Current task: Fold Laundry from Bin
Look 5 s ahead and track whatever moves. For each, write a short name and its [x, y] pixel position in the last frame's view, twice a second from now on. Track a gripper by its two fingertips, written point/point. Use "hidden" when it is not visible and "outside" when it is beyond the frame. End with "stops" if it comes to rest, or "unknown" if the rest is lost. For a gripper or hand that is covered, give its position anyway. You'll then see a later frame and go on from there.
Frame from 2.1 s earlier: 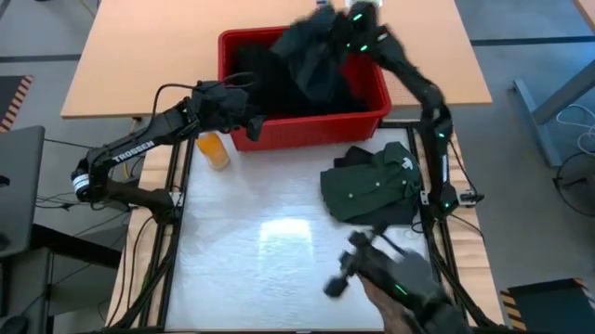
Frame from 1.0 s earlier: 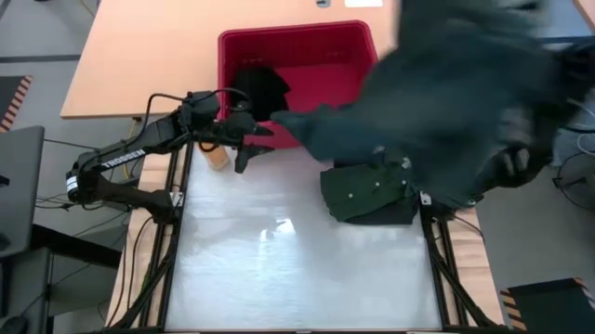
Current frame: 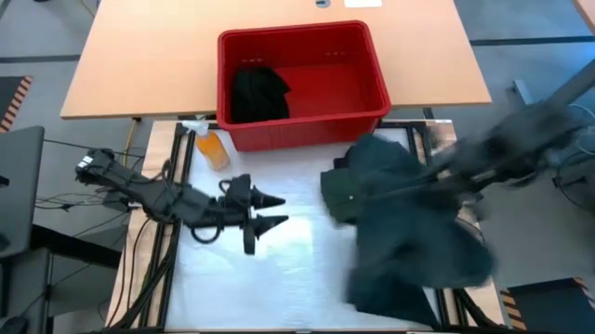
dark blue jeans: [409, 237] [348, 265] [344, 267] [342, 267] [342, 267] [342, 267] [332, 264] [321, 263] stops
robot's left gripper: [286, 201]/[289, 215] [277, 208]/[281, 223] [252, 219]/[252, 236] [283, 227]/[282, 242] [300, 235]/[298, 250] [300, 234]/[300, 243] [267, 240]/[267, 240] [223, 224]/[223, 225] [236, 219]/[234, 223] [236, 212]/[234, 226] [247, 233]/[244, 251]
robot's right gripper: [393, 203]/[391, 199] [303, 251]/[302, 246] [285, 238]/[288, 225] [342, 214]/[348, 198] [379, 226]/[388, 214] [377, 228]/[385, 216] [358, 236]/[364, 222] [309, 253]/[311, 237] [270, 231]/[269, 215] [258, 222]/[260, 207] [238, 231]/[241, 218]

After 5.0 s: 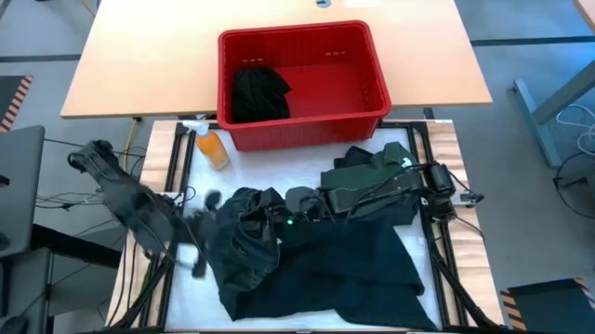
dark blue jeans: [317, 262] [317, 262] [317, 262] [313, 262] [303, 262] [295, 262] [295, 263] [302, 262] stops
robot's left gripper: [247, 233]/[244, 251] [257, 257]/[252, 274] [267, 257]/[260, 269] [255, 253]/[251, 260] [206, 259]/[206, 259] [154, 290]/[154, 290] [127, 298]/[127, 302] [185, 276]/[186, 287] [224, 214]/[230, 222] stops
robot's right gripper: [238, 231]/[241, 218] [240, 238]/[240, 224] [241, 243]/[241, 230] [242, 242]/[242, 230] [266, 231]/[268, 220] [292, 253]/[293, 239] [336, 252]/[337, 240] [375, 249]/[378, 241] [372, 241]/[376, 234] [366, 240]/[370, 233] [364, 241]/[368, 234]

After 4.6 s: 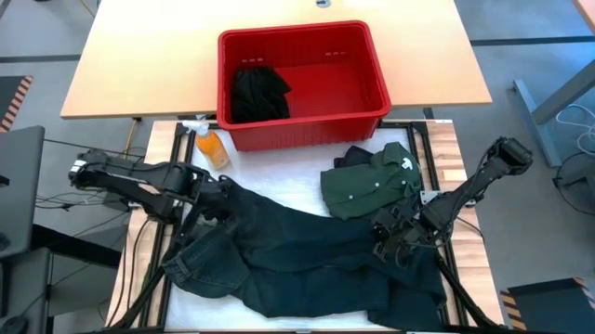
robot's left gripper: [229, 218]/[235, 224] [227, 213]/[233, 218] [225, 222]/[225, 222] [187, 212]/[187, 212] [193, 221]/[193, 221] [202, 217]/[205, 220] [240, 203]/[242, 214] [260, 182]/[258, 192] [255, 182]/[253, 189] [239, 179]/[239, 179] [222, 192]/[222, 192]
robot's right gripper: [365, 241]/[369, 234] [363, 240]/[367, 233] [346, 245]/[348, 237] [312, 247]/[314, 238] [352, 244]/[357, 237] [354, 243]/[359, 236] [334, 225]/[338, 218] [332, 237]/[336, 230] [331, 252]/[334, 245] [339, 240]/[341, 232] [353, 198]/[358, 191]

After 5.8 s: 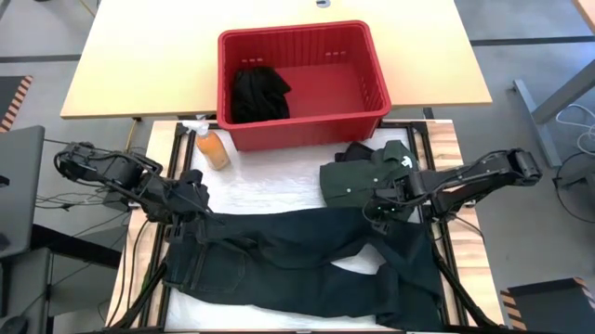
dark blue jeans: [303, 263] [303, 262] [300, 249] [299, 240] [301, 242] [303, 250] [305, 254] [305, 254] [305, 254] [300, 251] [297, 255]
robot's left gripper: [207, 218]/[207, 218] [205, 217]/[205, 217] [208, 184]/[208, 184] [205, 154]/[205, 154] [211, 226]/[211, 226] [200, 258]/[200, 258] [189, 252]/[189, 259] [181, 247]/[184, 255] [227, 247]/[230, 255] [199, 248]/[202, 255] [182, 242]/[183, 249]
robot's right gripper: [374, 219]/[380, 207] [370, 220]/[371, 216] [383, 190]/[383, 190] [391, 181]/[391, 181] [394, 243]/[395, 242] [394, 274]/[394, 272] [392, 289]/[394, 281] [373, 270]/[379, 256] [347, 274]/[353, 262] [326, 273]/[331, 262] [363, 244]/[370, 234]

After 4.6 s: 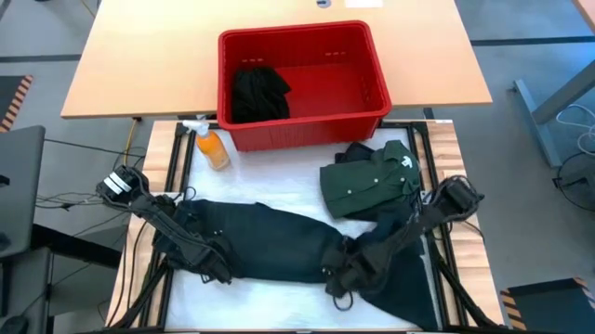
dark blue jeans: [298, 250] [296, 256] [296, 258] [296, 260] [294, 258] [282, 244] [296, 250] [296, 250] [298, 259] [300, 268] [301, 271]
robot's left gripper: [195, 246]/[198, 253] [181, 242]/[183, 249] [182, 242]/[183, 249] [183, 242]/[184, 250] [183, 242]/[184, 249] [181, 242]/[182, 250] [180, 241]/[182, 248] [181, 241]/[182, 249] [184, 242]/[185, 250] [233, 229]/[235, 238] [288, 226]/[289, 235]
robot's right gripper: [328, 270]/[332, 259] [371, 229]/[379, 221] [381, 239]/[388, 233] [395, 314]/[400, 306] [401, 302]/[407, 296] [374, 248]/[379, 243] [426, 282]/[429, 276] [420, 270]/[426, 266] [377, 249]/[385, 242] [371, 285]/[378, 277] [379, 265]/[386, 256]

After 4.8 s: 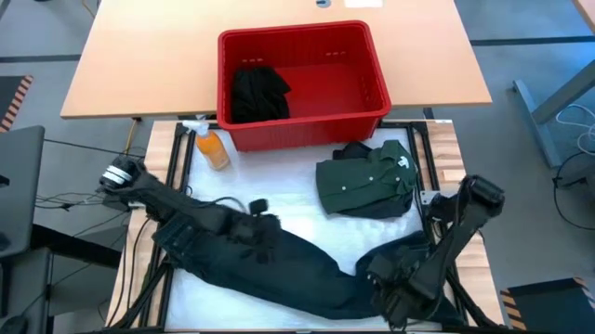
dark blue jeans: [301, 271] [301, 271] [301, 272] [301, 272] [299, 270] [290, 258] [281, 247] stops
robot's left gripper: [279, 227]/[280, 236] [291, 240]/[289, 251] [285, 244]/[285, 253] [285, 244]/[285, 253] [285, 242]/[285, 250] [268, 226]/[268, 226] [244, 211]/[244, 211] [225, 221]/[225, 221] stops
robot's right gripper: [378, 277]/[385, 267] [391, 256]/[400, 249] [401, 254]/[410, 248] [398, 263]/[406, 256] [404, 266]/[408, 264] [407, 264]/[408, 263] [413, 312]/[417, 310] [411, 284]/[416, 281] [395, 254]/[402, 250] [369, 235]/[383, 230] [364, 248]/[370, 245]

